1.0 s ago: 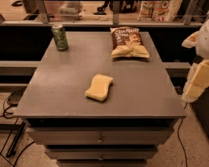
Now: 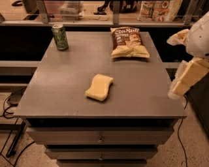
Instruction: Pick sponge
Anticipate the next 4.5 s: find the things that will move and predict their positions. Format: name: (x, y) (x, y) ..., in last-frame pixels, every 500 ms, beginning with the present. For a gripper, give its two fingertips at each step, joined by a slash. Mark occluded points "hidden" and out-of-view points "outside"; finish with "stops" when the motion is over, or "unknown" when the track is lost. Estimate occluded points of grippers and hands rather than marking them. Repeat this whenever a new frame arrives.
yellow sponge: (99, 87) (99, 87) (99, 87) (99, 87) (99, 87) (99, 88) (98, 90) (100, 80) (102, 70) (106, 56)
robot gripper: (172, 97)/(169, 42) (145, 96)/(142, 41) (140, 98)/(138, 44) (120, 99)/(125, 52) (103, 100)/(113, 61) (94, 104)/(107, 69) (89, 109)/(102, 77) (92, 96)/(102, 68) (96, 83)/(102, 60) (101, 70)/(106, 45)

